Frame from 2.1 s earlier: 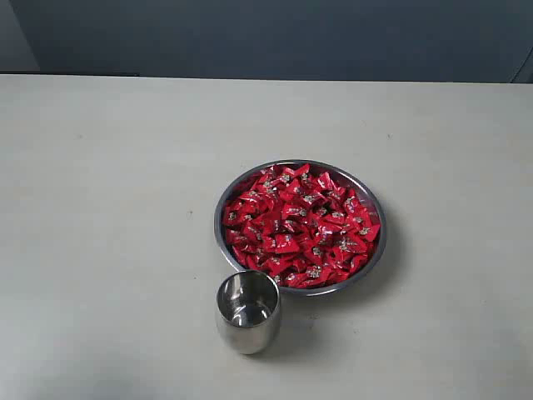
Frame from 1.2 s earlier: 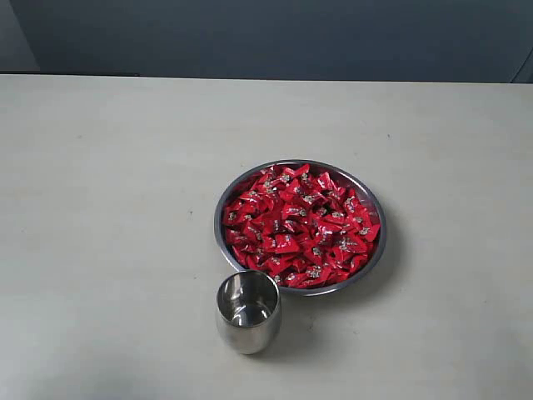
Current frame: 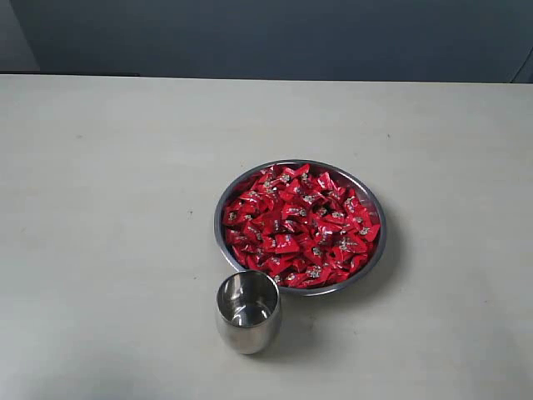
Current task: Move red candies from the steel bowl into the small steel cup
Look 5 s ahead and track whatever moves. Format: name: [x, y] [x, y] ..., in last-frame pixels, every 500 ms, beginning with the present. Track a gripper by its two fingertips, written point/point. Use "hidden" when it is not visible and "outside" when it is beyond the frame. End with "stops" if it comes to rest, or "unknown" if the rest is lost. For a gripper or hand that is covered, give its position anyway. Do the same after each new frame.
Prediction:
red wrapped candy: [327, 227] [327, 227] [327, 227] [327, 227] [327, 227] [326, 228] [322, 232] [319, 235] [317, 233] [315, 212] [312, 189]
robot's right gripper: outside outside outside [416, 96]/[416, 96] [322, 205]/[336, 197] [321, 230]/[335, 221] [318, 233]/[332, 225] [317, 239]/[331, 231] [324, 242]/[325, 241] [317, 214]/[317, 214] [326, 196]/[327, 196]

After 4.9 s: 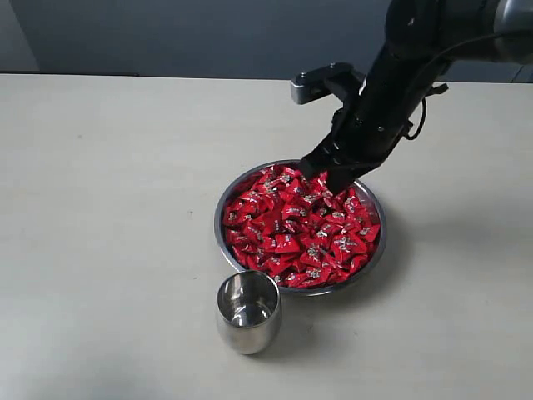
red wrapped candy: [321, 181] [274, 222] [238, 260] [243, 285] [248, 309] [249, 314] stops
robot's right gripper: [329, 192]/[329, 192] [278, 191]/[279, 190] [231, 258]/[232, 257] [247, 281]/[247, 281] [242, 292]/[252, 277] [277, 224]/[280, 220] [319, 162]/[319, 162] [283, 187]/[288, 183] [282, 201]/[293, 189] [282, 202]/[293, 190] [281, 206]/[293, 194]

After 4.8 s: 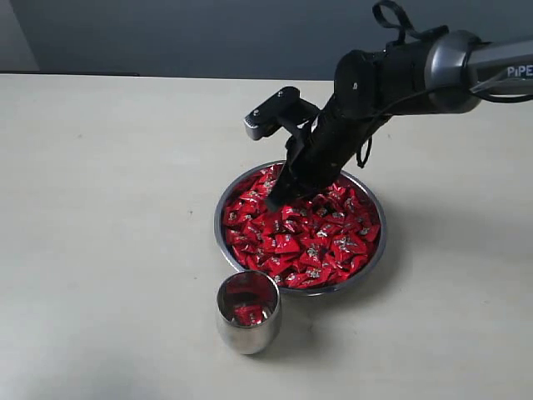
red wrapped candy: hidden hidden [295, 173] hidden hidden hidden [248, 298] [252, 312] stops
robot's right gripper: [281, 204]/[293, 193] [286, 201]/[288, 199] [289, 183]/[289, 182] [299, 176]/[299, 176] [248, 259]/[248, 259] [242, 286]/[242, 286] [241, 289]/[242, 288] [250, 280]/[262, 261] [336, 123]/[336, 123] [322, 174]/[322, 174] [314, 168]/[314, 168]

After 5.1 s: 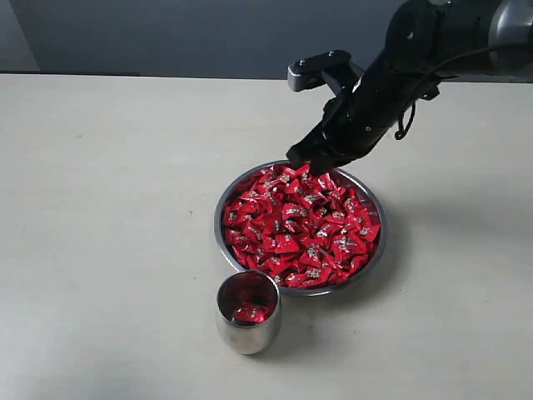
red wrapped candy: [311, 198] [311, 198] [311, 198] [311, 199] [313, 198] [311, 187] [310, 177] [308, 170] [280, 217] [252, 264] [253, 285]
robot's right gripper: [313, 172]/[313, 172] [310, 177]/[310, 177] [275, 186]/[289, 178] [280, 185]/[294, 176] [283, 200]/[296, 191] [292, 194]/[293, 193] [295, 170]/[295, 170] [288, 161]/[288, 161] [273, 192]/[273, 192] [228, 255]/[228, 255] [224, 278]/[225, 278]

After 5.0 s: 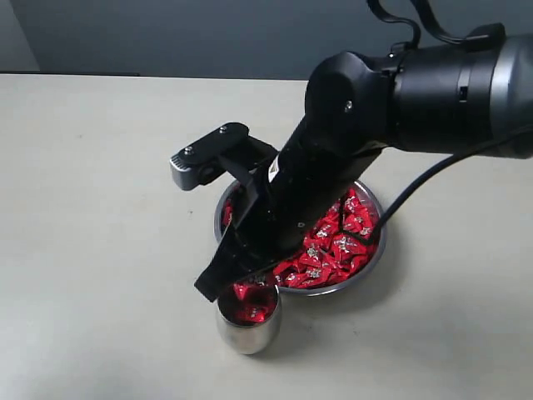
red wrapped candy: [253, 285] [257, 294] [252, 304] [238, 305] stops
red wrapped candy: hidden hidden hidden [313, 200] [313, 200] [311, 199] [310, 195] [309, 187] [308, 179] hidden hidden
robot's right gripper: [224, 278]/[225, 278] [229, 289]/[229, 289] [219, 297]/[237, 277] [270, 191]/[290, 177] [315, 182]/[333, 173] [317, 201]/[334, 192] [311, 215]/[327, 205] [316, 213]/[326, 206] [315, 192]/[325, 186] [293, 152]/[305, 146] [228, 214]/[239, 203]

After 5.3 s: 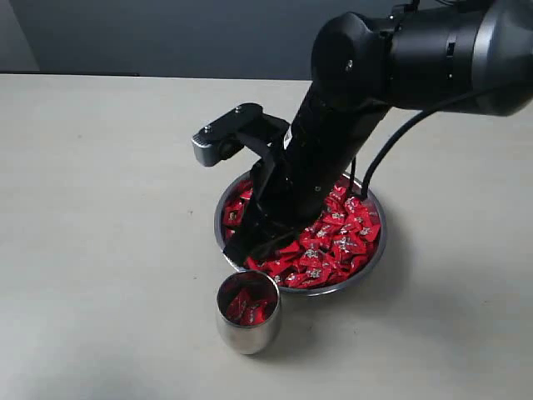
robot's right gripper: [245, 261]/[255, 249] [225, 285]/[236, 271] [230, 298]/[240, 285] [228, 310]/[247, 285] [271, 243]/[290, 220] [269, 200]/[289, 179] [297, 176]/[316, 156] [305, 152]/[320, 134] [302, 200]/[312, 182] [295, 217]/[303, 199] [290, 208]/[298, 190]

